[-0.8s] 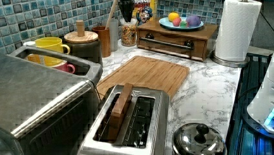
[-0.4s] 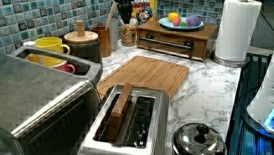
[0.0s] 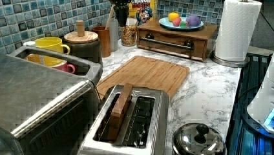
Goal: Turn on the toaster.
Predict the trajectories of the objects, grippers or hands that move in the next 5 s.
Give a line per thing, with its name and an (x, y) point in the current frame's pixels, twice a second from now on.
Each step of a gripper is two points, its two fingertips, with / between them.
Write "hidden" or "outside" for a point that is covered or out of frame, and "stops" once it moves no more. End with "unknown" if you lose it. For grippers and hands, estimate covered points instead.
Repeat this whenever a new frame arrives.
wooden toast slice: (120, 113) (120, 113) (120, 113) (120, 113) (120, 113) (120, 113) (120, 113) (120, 113) (120, 113) (120, 114) (118, 120)
black robot gripper: (122, 27)/(123, 26) (115, 37)/(117, 37) (123, 49)/(124, 48) (131, 61)/(131, 60) (137, 64)/(137, 63) (139, 67)/(140, 66) (140, 74)/(140, 73) (144, 84)/(145, 82) (142, 89)/(143, 87) (140, 93)/(141, 91) (139, 100)/(140, 99)

